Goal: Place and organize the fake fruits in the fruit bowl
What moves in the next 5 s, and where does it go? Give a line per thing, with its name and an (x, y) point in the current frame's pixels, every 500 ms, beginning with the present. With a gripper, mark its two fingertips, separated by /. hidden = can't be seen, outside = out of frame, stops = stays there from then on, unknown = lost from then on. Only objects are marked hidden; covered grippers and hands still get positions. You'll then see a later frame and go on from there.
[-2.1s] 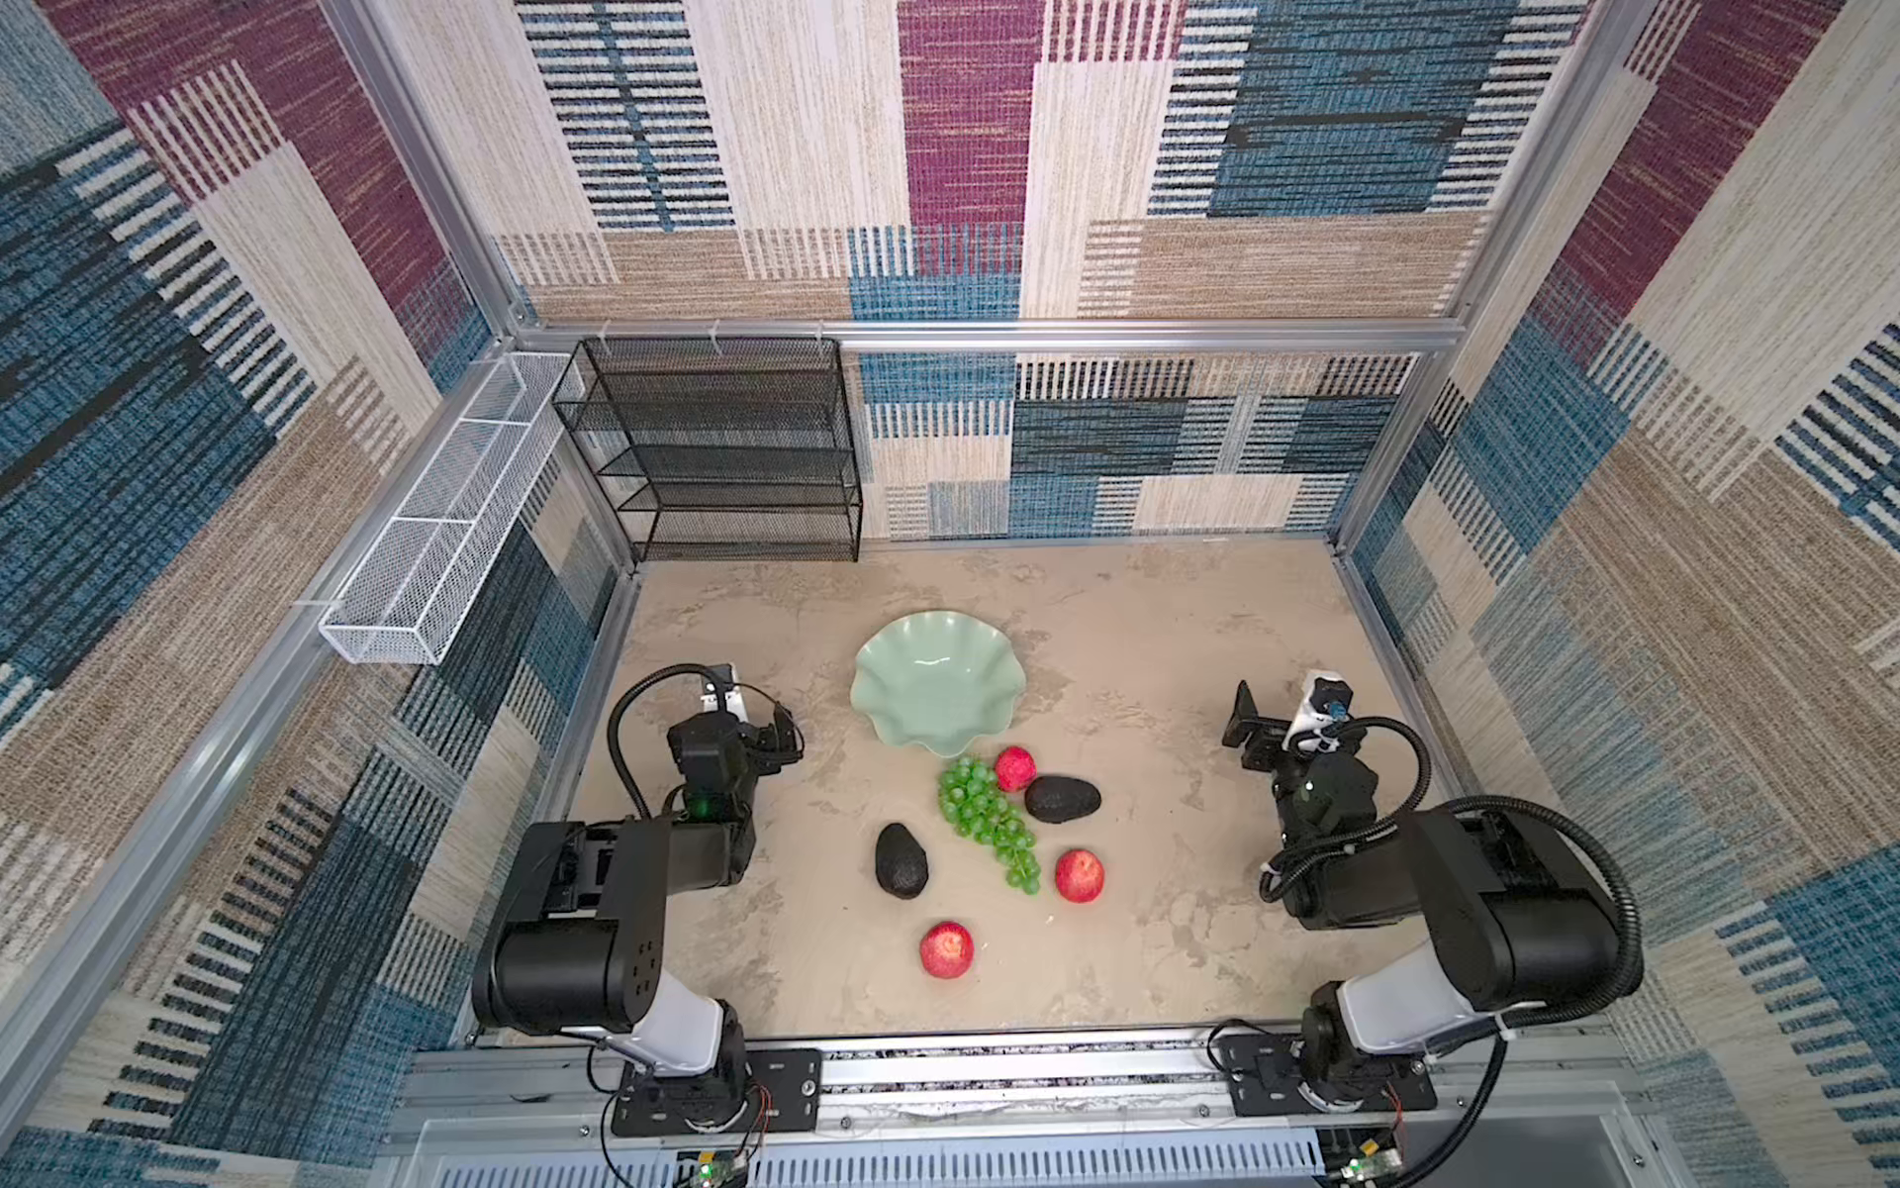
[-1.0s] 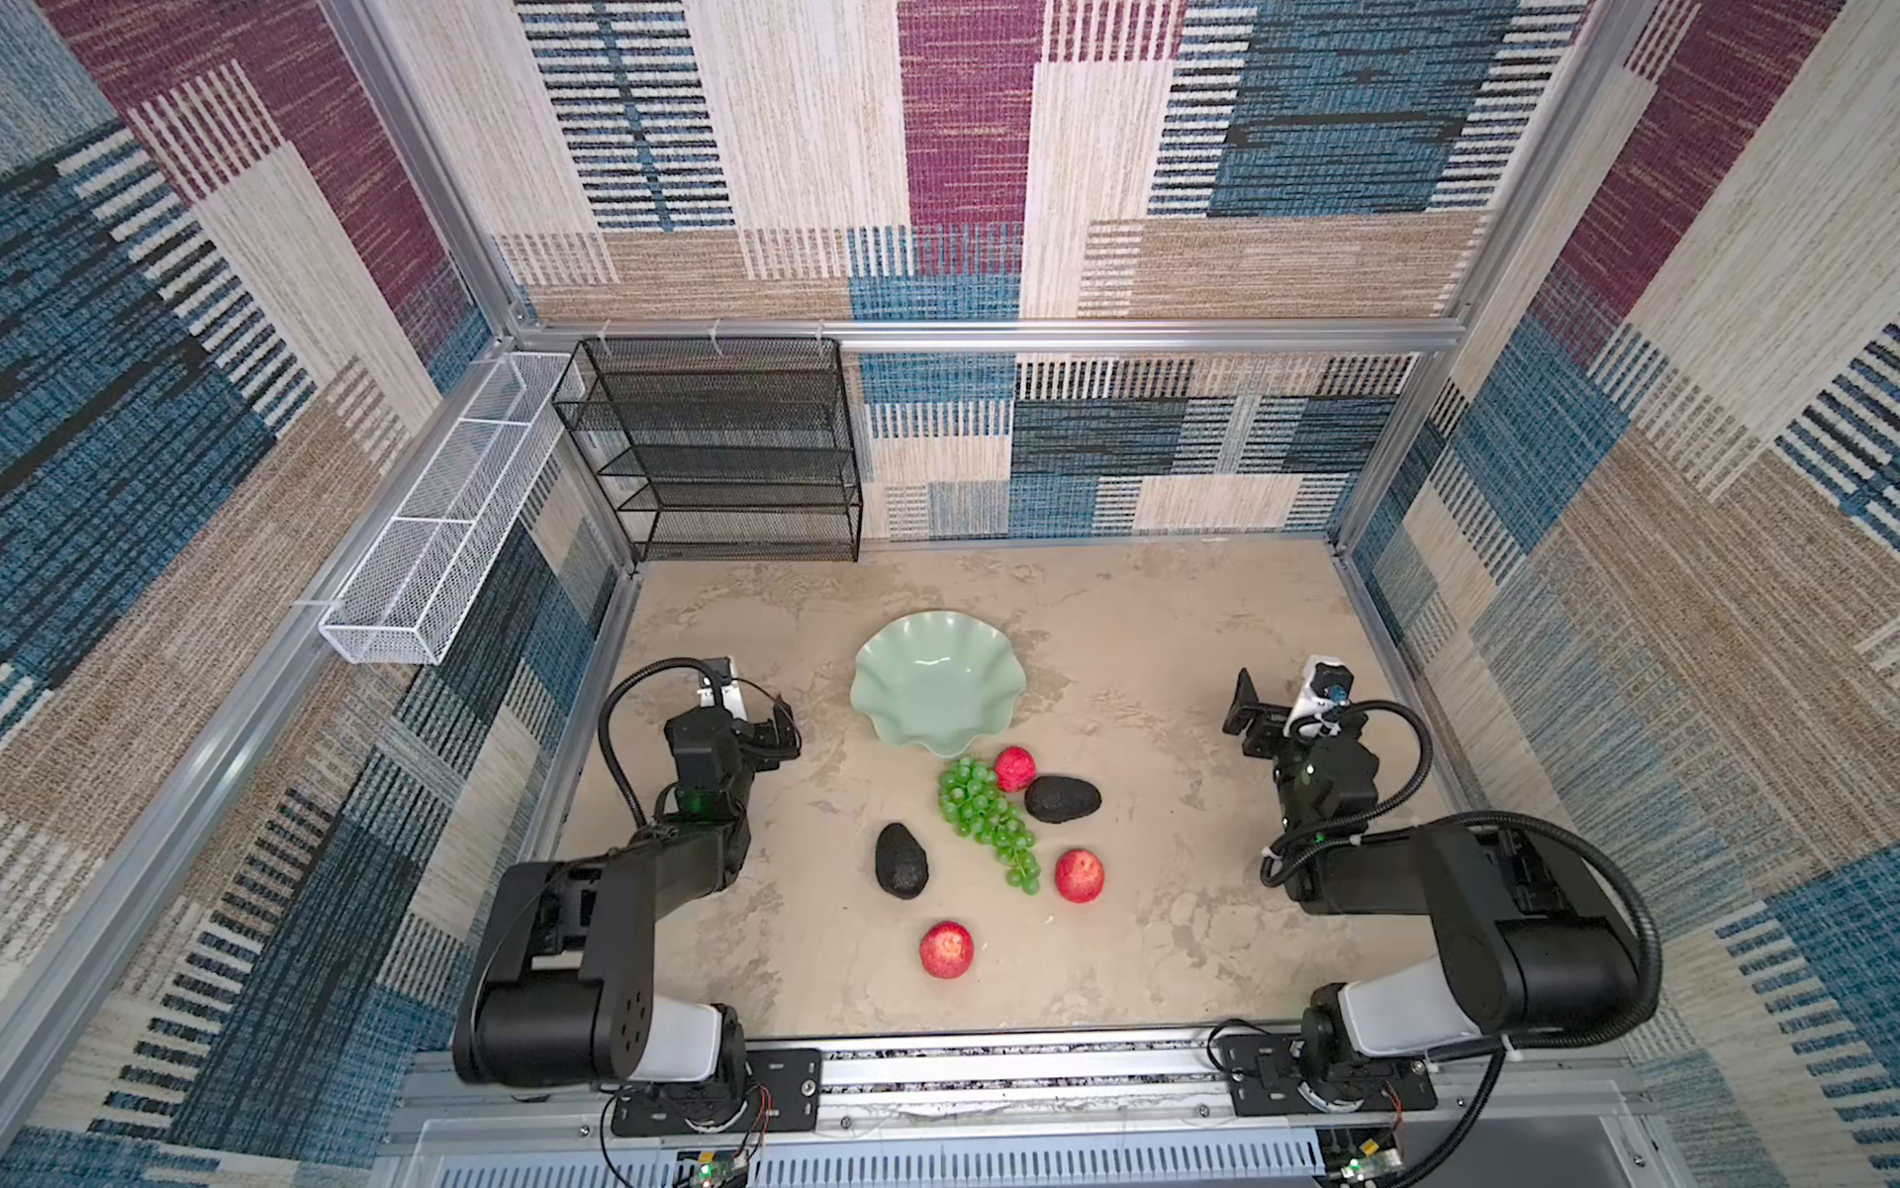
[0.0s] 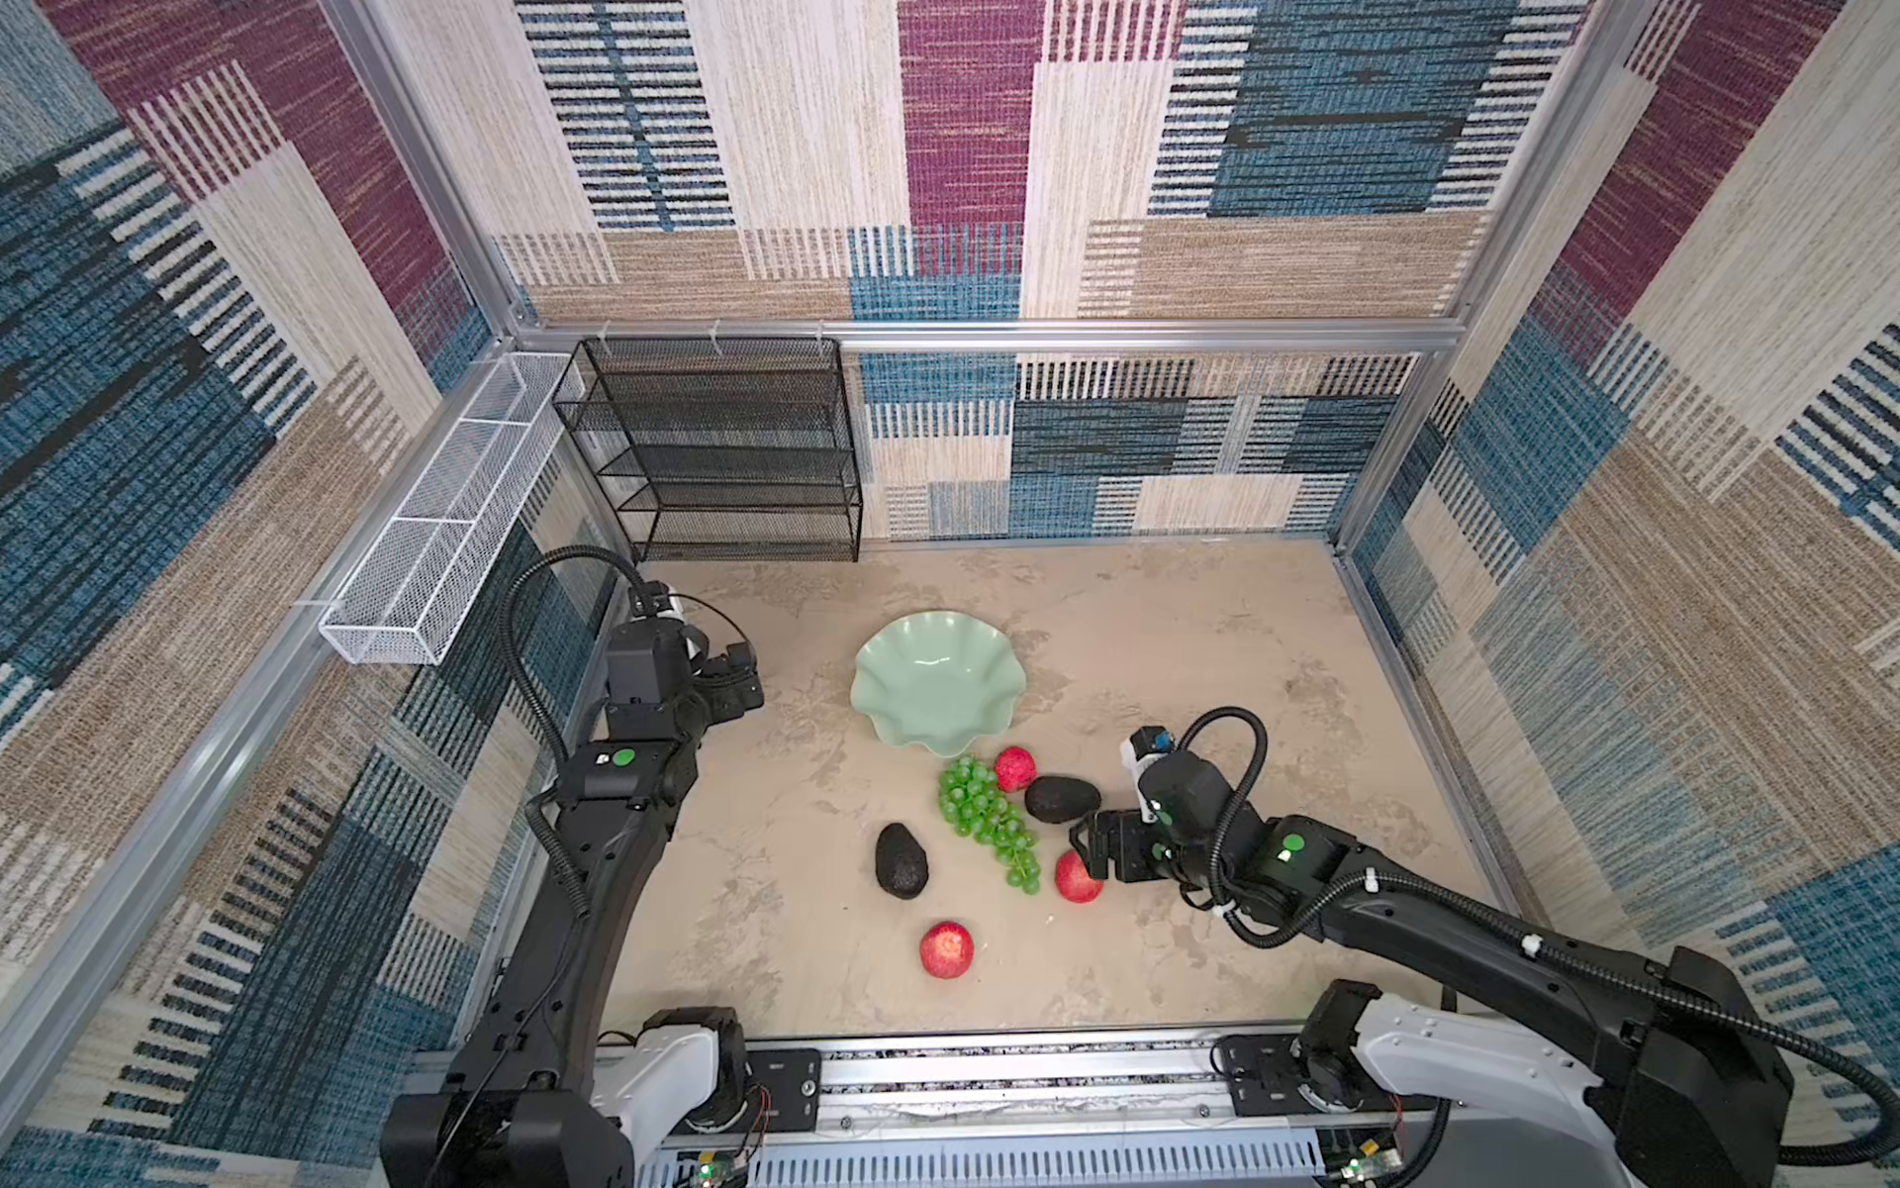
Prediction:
red apple: (1078, 873) (1072, 876) (1017, 772) (953, 671) hidden (938, 683) stops
red apple: (944, 947) (944, 947) (944, 947) (944, 947) (944, 947) (944, 948) (944, 950) hidden hidden (919, 699) (919, 708)
robot's left gripper: (659, 676)/(741, 655) (656, 679)/(737, 657) (655, 680)/(736, 658) (675, 730)/(748, 699) (790, 826)/(854, 803) (896, 899)/(967, 901) (919, 946)/(981, 949) (924, 789)/(968, 788) (904, 683)/(943, 680) (904, 705)/(950, 700) (870, 639)/(927, 634)
robot's right gripper: (1072, 835)/(1138, 831) (1055, 872)/(1102, 869) (1037, 781)/(1073, 777) (914, 662)/(945, 654) (918, 685)/(960, 676) (1015, 621)/(1082, 619) (1044, 660)/(1110, 663) (1058, 674)/(1125, 675) (1068, 718)/(1137, 707) (1050, 778)/(1112, 754) (1032, 813)/(1087, 783)

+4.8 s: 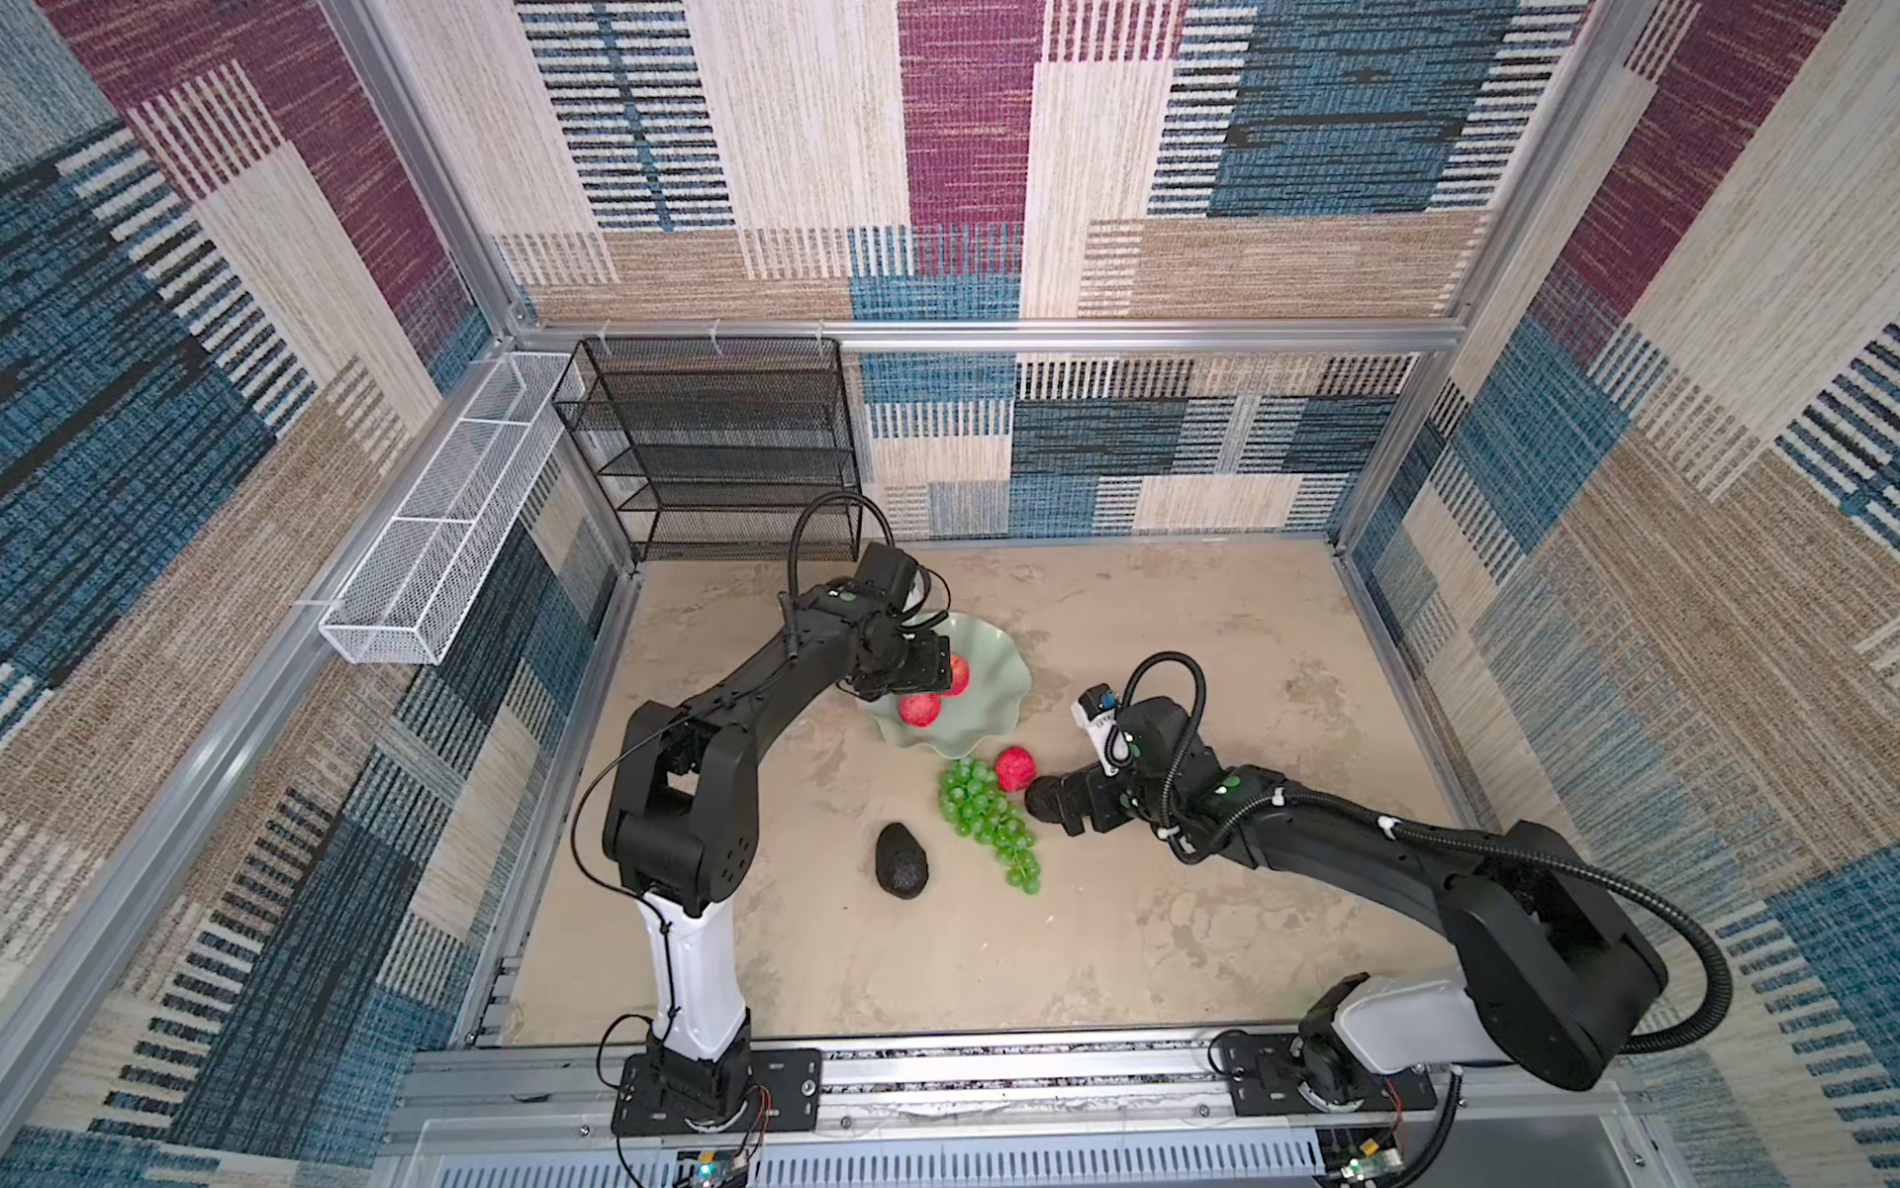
dark avocado: (1060, 796) (1042, 787) (1054, 772) (1024, 707) (980, 684) (969, 693) stops
dark avocado: (899, 861) (899, 861) (899, 861) (899, 861) (899, 861) (899, 861) (902, 861) (898, 770) (899, 670) (899, 659) (906, 674)
robot's left gripper: (902, 684)/(952, 678) (799, 670)/(866, 661) (779, 746)/(844, 728) (768, 774)/(833, 754) (793, 797)/(853, 778) (839, 834)/(894, 814) (872, 855)/(926, 840) (884, 803)/(922, 796) (882, 635)/(919, 638) (882, 645)/(916, 651) (876, 628)/(926, 636)
robot's right gripper: (1043, 796)/(1103, 769) (1040, 807)/(1072, 790) (1055, 777)/(1086, 765) (1028, 720)/(1057, 709) (974, 684)/(997, 668) (956, 695)/(980, 674) (976, 635)/(1027, 601) (1039, 662)/(1102, 639) (1063, 691)/(1130, 670) (1065, 721)/(1130, 704) (1044, 745)/(1098, 731)

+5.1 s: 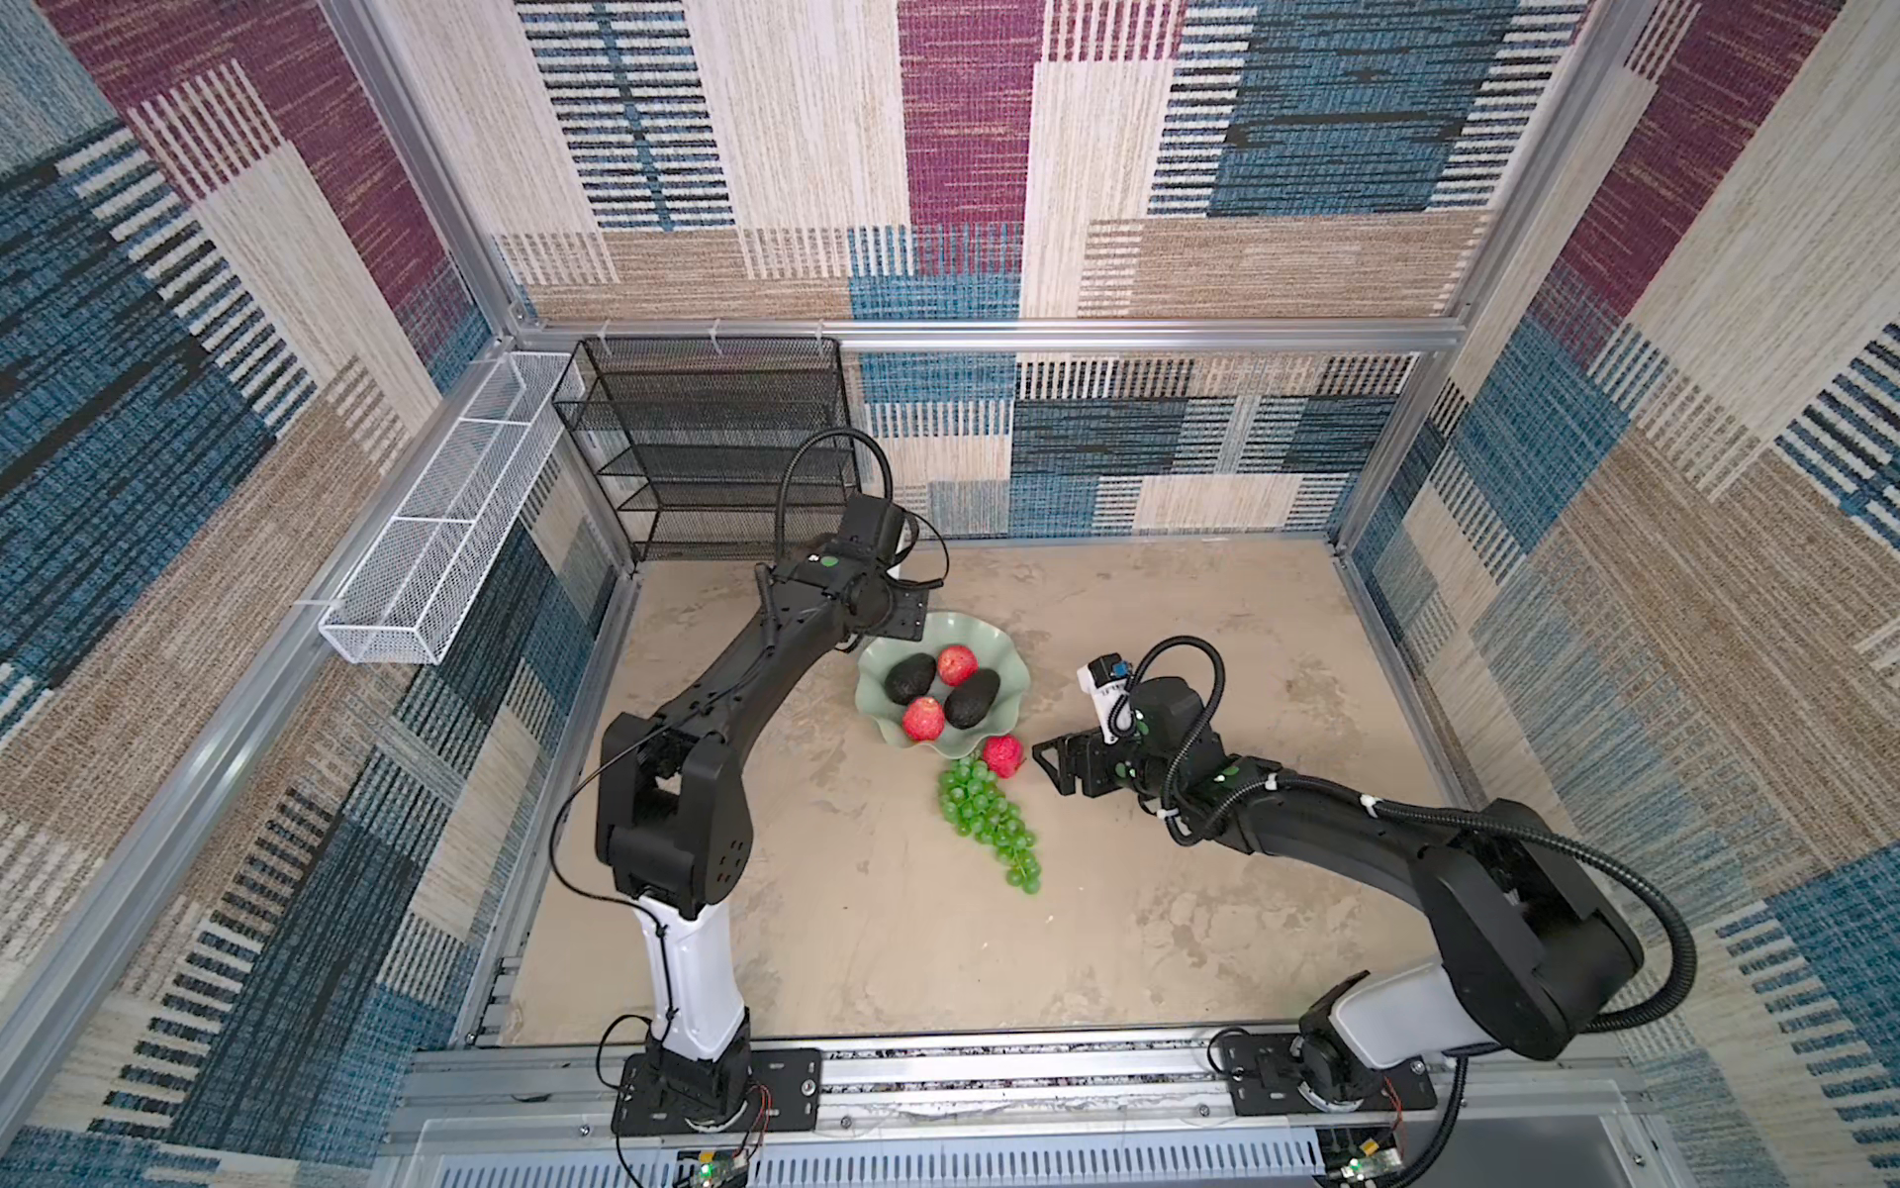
crimson pomegranate: (1001, 754) (1001, 754) (1010, 752) (1041, 718) (985, 683) (965, 713) (947, 725) stops
green grape bunch: (989, 817) (989, 817) (989, 817) (989, 817) (989, 817) (989, 817) (989, 818) (989, 820) (1033, 820) (994, 680) (972, 685)
robot's left gripper: (865, 610)/(917, 617) (782, 631)/(847, 625) (749, 664)/(816, 649) (745, 682)/(811, 666) (803, 711)/(862, 704) (869, 715)/(914, 723) (883, 718)/(924, 728) (881, 716)/(922, 727) (881, 715)/(923, 724) (875, 707)/(919, 718) (858, 705)/(907, 715)
robot's right gripper: (1034, 752)/(1084, 738) (993, 759)/(1037, 745) (993, 759)/(1022, 751) (1041, 753)/(1072, 745) (958, 696)/(988, 683) (949, 718)/(993, 698) (977, 805)/(1029, 775) (972, 812)/(998, 797) (1025, 786)/(1043, 778) (990, 650)/(1009, 642) (933, 647)/(964, 631)

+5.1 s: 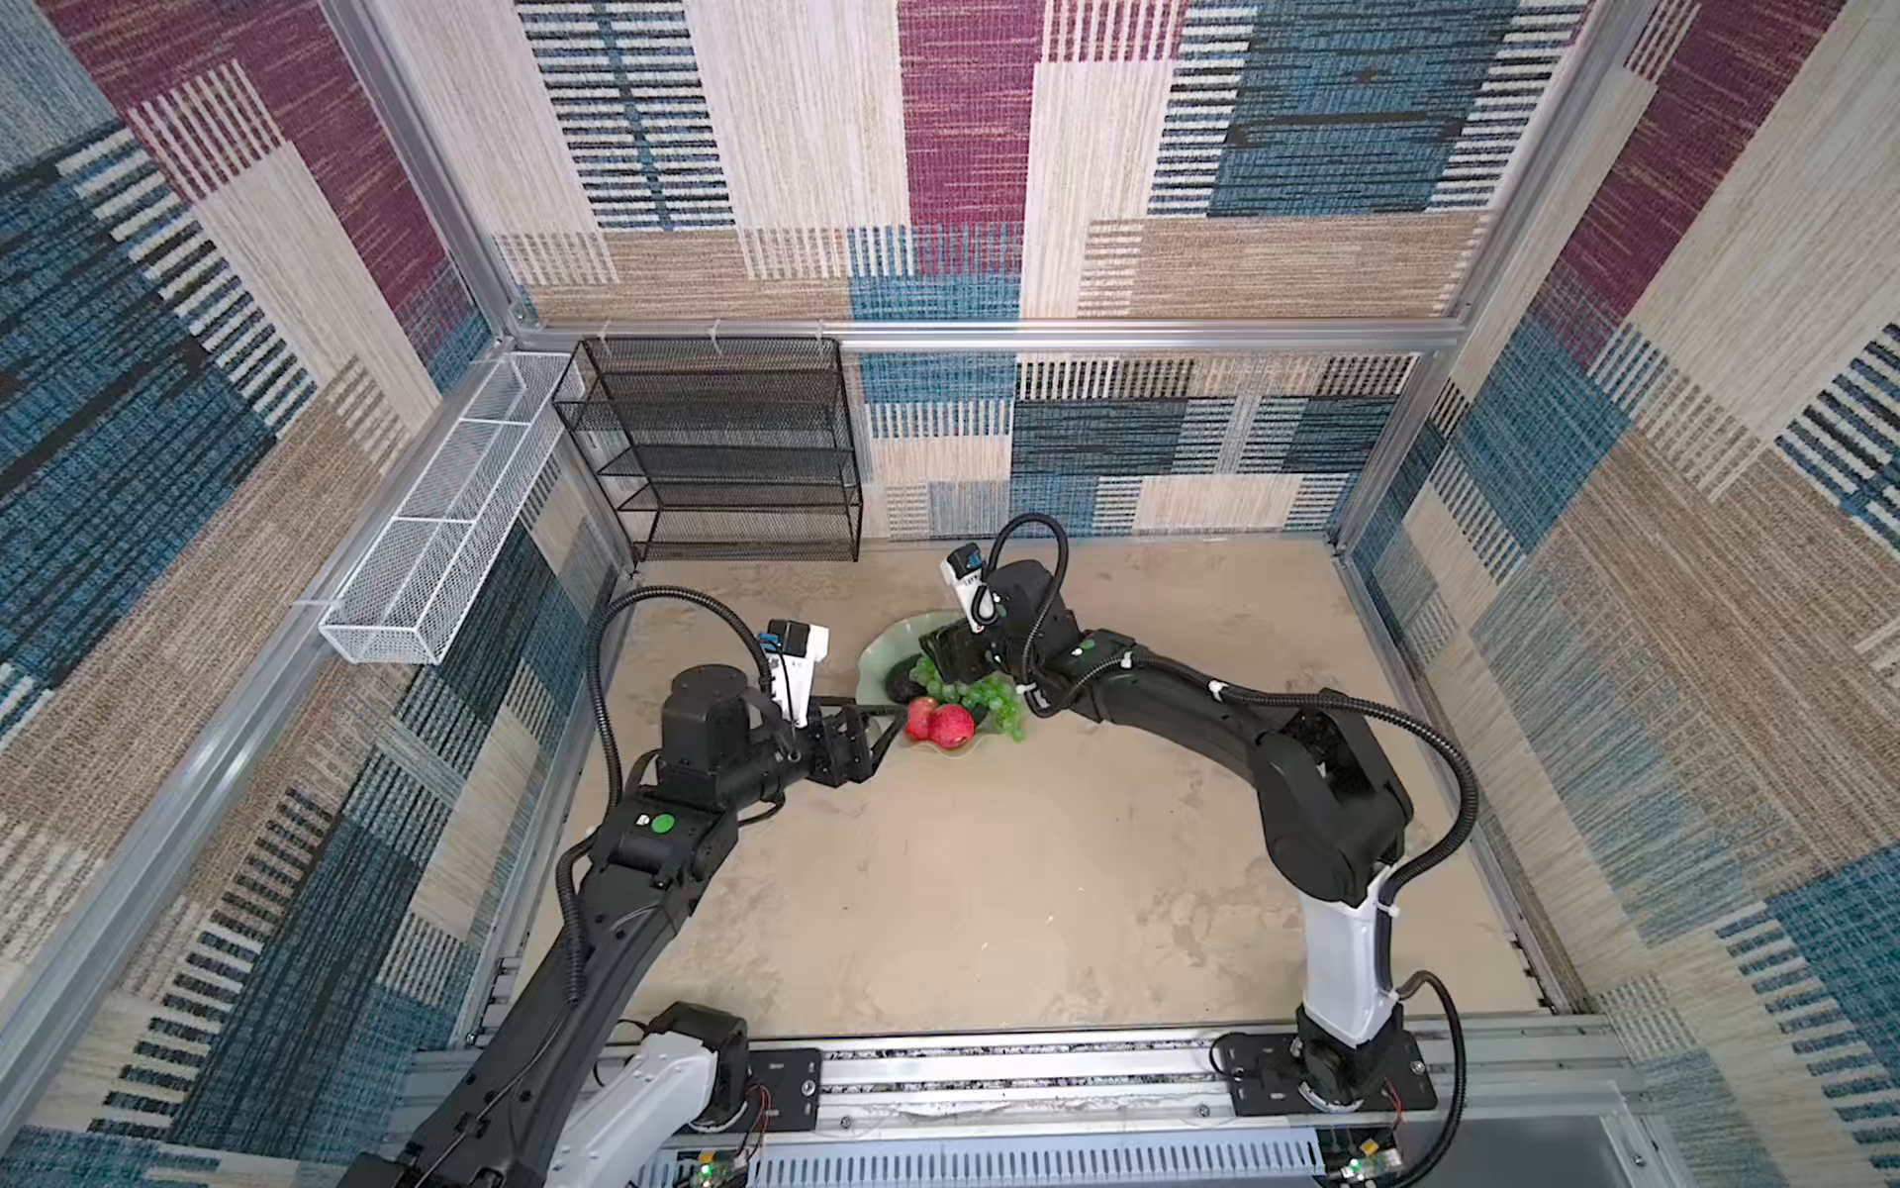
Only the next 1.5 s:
robot's left gripper: (855, 703)/(903, 712) (753, 713)/(832, 707) (669, 753)/(745, 732) (699, 727)/(772, 715)
robot's right gripper: (924, 640)/(971, 617) (1034, 690)/(1100, 667) (1229, 722)/(1314, 734) (1237, 695)/(1317, 702)

